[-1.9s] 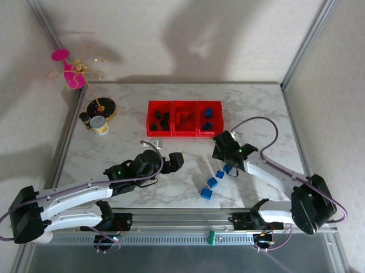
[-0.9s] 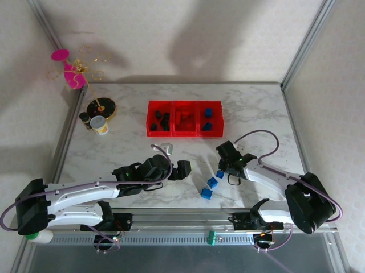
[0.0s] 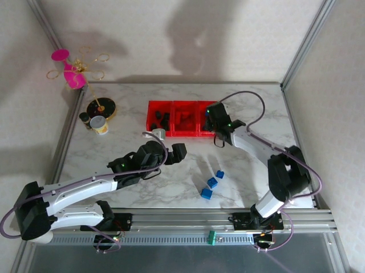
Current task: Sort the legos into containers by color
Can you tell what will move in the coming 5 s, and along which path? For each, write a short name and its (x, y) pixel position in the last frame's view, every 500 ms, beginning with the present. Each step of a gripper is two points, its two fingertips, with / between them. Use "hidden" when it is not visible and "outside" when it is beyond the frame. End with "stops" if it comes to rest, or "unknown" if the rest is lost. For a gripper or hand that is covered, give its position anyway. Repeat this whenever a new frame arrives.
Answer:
robot's left gripper: (165, 147)/(183, 145) (160, 145)/(179, 141) (159, 144)/(177, 140) (163, 154)/(181, 152) (169, 162)/(187, 161) (169, 161)/(187, 161) (169, 162)/(187, 161) (168, 152)/(187, 151) (159, 143)/(178, 139) (157, 141)/(176, 136) (160, 145)/(178, 141)
robot's right gripper: (210, 122)/(216, 123) (204, 110)/(212, 112) (201, 115)/(213, 117) (209, 138)/(224, 140) (215, 163)/(232, 167) (216, 172)/(226, 175) (217, 171)/(223, 173) (213, 140)/(218, 142) (207, 118)/(213, 119) (203, 111)/(212, 112) (200, 118)/(213, 119)

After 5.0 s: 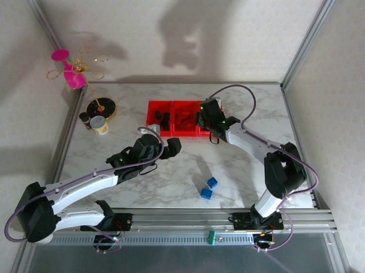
blue lego brick: (212, 183) (212, 183) (212, 183) (212, 183) hidden hidden hidden (207, 120) stops
robot's left gripper: (160, 144)/(178, 141) (162, 155)/(180, 154) (162, 161)/(179, 159) (162, 160)/(179, 158) (161, 160)/(179, 158) (156, 151)/(174, 148) (149, 143)/(168, 139) (150, 144)/(169, 139) (152, 145)/(170, 141) (159, 161)/(176, 158) (160, 170)/(177, 168)
robot's right gripper: (200, 117)/(213, 118) (205, 150)/(220, 150) (206, 174)/(223, 175) (207, 181)/(219, 182) (208, 178)/(216, 178) (205, 136)/(213, 137) (206, 113)/(213, 114) (203, 110)/(214, 112) (200, 127)/(215, 129) (202, 165)/(219, 167) (198, 189)/(217, 192)

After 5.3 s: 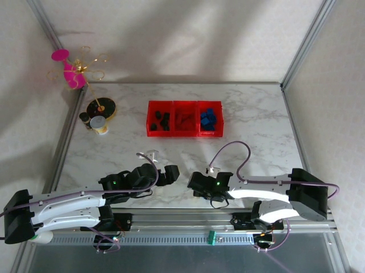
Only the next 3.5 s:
blue lego brick: (206, 194) hidden hidden hidden hidden hidden (208, 111) (208, 111)
robot's left gripper: (159, 170)/(177, 168) (160, 169)/(177, 167) (158, 164)/(176, 162) (149, 148)/(167, 144) (142, 143)/(161, 137) (141, 141)/(159, 134) (98, 135)/(118, 123) (95, 141)/(115, 133)
robot's right gripper: (199, 191)/(214, 193) (201, 190)/(211, 192) (199, 164)/(207, 166) (206, 115)/(214, 118) (208, 105)/(216, 107) (205, 103)/(219, 106) (229, 116)/(249, 121) (248, 128)/(268, 134)

